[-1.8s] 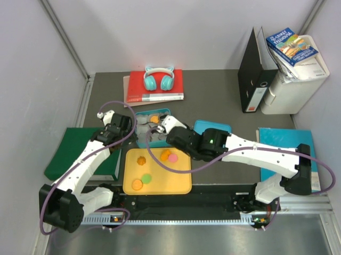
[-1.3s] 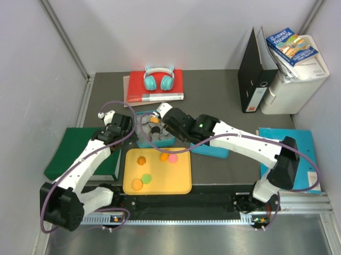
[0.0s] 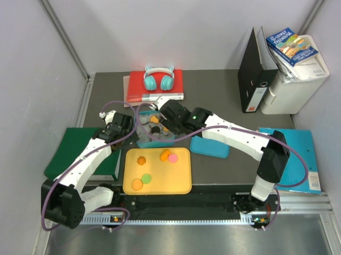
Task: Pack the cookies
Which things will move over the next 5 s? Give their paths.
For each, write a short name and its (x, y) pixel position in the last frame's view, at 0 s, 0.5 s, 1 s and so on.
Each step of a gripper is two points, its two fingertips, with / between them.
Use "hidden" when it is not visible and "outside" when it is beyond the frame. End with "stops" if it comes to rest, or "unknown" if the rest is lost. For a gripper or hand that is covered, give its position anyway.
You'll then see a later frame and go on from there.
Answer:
teal tin lid: (210, 139) (210, 139) (210, 139) (210, 139) (210, 139) (210, 139) (210, 139) (215, 139) (218, 138) (212, 128) (201, 113)
metal tongs: hidden hidden (240, 127) (243, 140) (244, 141) (244, 141) (244, 141) (245, 141) (247, 147) (242, 150) (241, 150)
robot's right gripper: (175, 127)/(181, 121) (192, 120)/(199, 115) (230, 132)/(239, 132) (235, 136)/(254, 140) (219, 136)/(235, 137) (204, 151)/(213, 148) (203, 155)/(211, 152) (203, 151)/(205, 150) (204, 139)/(204, 139) (200, 125)/(200, 125) (192, 110)/(192, 110)

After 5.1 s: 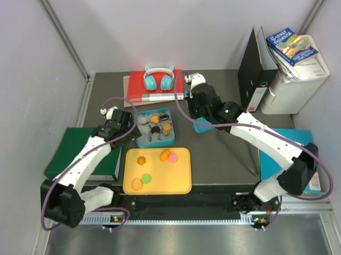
teal tin lid: (199, 111) (187, 105) (189, 119) (209, 133) (214, 130) (203, 131) (199, 127) (197, 126) (185, 116) (179, 106) (177, 112)
robot's left gripper: (120, 144)/(137, 135) (129, 133)/(144, 123) (145, 122)/(158, 112) (151, 114)/(164, 106) (164, 115)/(177, 108) (176, 120)/(188, 115) (183, 127)/(188, 125) (184, 125)/(185, 125) (168, 110)/(170, 110) (169, 106)/(171, 107) (173, 116)/(174, 117)
robot's right gripper: (190, 108)/(190, 108) (180, 103)/(180, 103) (180, 113)/(180, 113) (201, 133)/(201, 133) (202, 141)/(202, 141) (192, 145)/(192, 145) (188, 141)/(188, 141) (188, 142)/(192, 137) (205, 116)/(221, 114) (197, 108)/(210, 112) (198, 101)/(208, 107)

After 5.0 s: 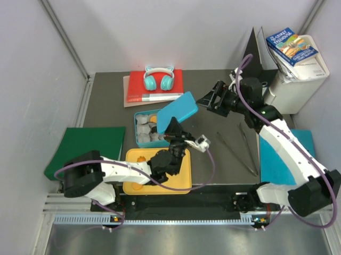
teal tin lid: (177, 112) (183, 121) (185, 121) (187, 111) (191, 96) (194, 82) (191, 83) (176, 102) (169, 112) (166, 116) (165, 121)
robot's left gripper: (175, 117)/(176, 119) (184, 127)/(185, 128) (187, 129)/(187, 130) (183, 124)/(186, 131) (157, 117)/(167, 125) (133, 116)/(153, 117) (118, 107)/(134, 96) (128, 131)/(129, 129) (125, 137)/(125, 137) (129, 137)/(129, 137) (132, 137)/(132, 137)
robot's right gripper: (197, 102)/(207, 108) (194, 106)/(202, 112) (192, 113)/(196, 116) (192, 111)/(193, 112) (193, 88)/(194, 89) (201, 70)/(202, 70) (198, 75)/(199, 75) (180, 97)/(181, 97) (173, 101)/(173, 102) (173, 109)/(173, 110) (172, 113)/(173, 113)

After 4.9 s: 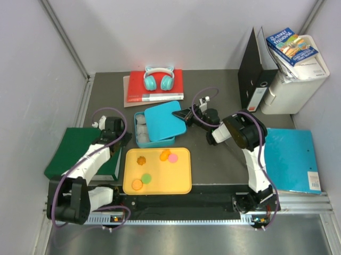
teal tin lid: (165, 121) (164, 122) (164, 122) (165, 122) (161, 124) (156, 126) stops
robot's left gripper: (131, 136)/(131, 136) (132, 136)/(132, 136) (132, 136)/(132, 136) (133, 137)/(133, 137) (134, 138)/(134, 138) (134, 139)/(134, 139) (132, 137)/(132, 137) (124, 137)/(125, 135) (128, 136)/(128, 136) (130, 137)/(130, 137) (131, 137)/(131, 137)
robot's right gripper: (172, 113)/(173, 113) (172, 115)/(173, 119) (171, 116)/(176, 121) (171, 120)/(179, 122) (169, 123)/(178, 123) (164, 126)/(173, 125) (164, 124)/(174, 122) (169, 121)/(179, 119) (182, 118)/(182, 118) (177, 123)/(177, 123) (173, 122)/(173, 122)

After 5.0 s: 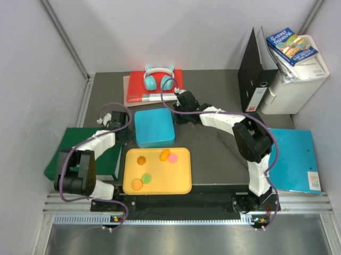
robot's left gripper: (131, 137)/(131, 137) (132, 138)/(132, 138) (130, 138)/(131, 138) (121, 131)/(123, 128) (127, 135)/(128, 134) (131, 133)/(132, 132) (128, 135)/(128, 134) (120, 134)/(120, 134) (128, 132)/(128, 132) (132, 130)/(132, 130) (132, 130)/(132, 130)
robot's right gripper: (173, 122)/(173, 122) (171, 121)/(172, 121) (170, 118)/(171, 118) (161, 116)/(162, 116) (158, 120)/(158, 120) (151, 127)/(152, 127) (145, 131)/(146, 131) (146, 128)/(148, 128) (180, 105)/(180, 105) (176, 119)/(176, 119) (172, 122)/(172, 122)

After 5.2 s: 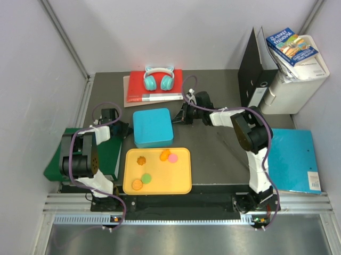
robot's right gripper: (171, 122)/(171, 122) (170, 122)/(170, 122) (170, 122)/(170, 122) (169, 118)/(169, 118) (172, 120)/(173, 120) (171, 116)/(172, 117) (177, 120)/(177, 120) (176, 122)/(176, 122) stops

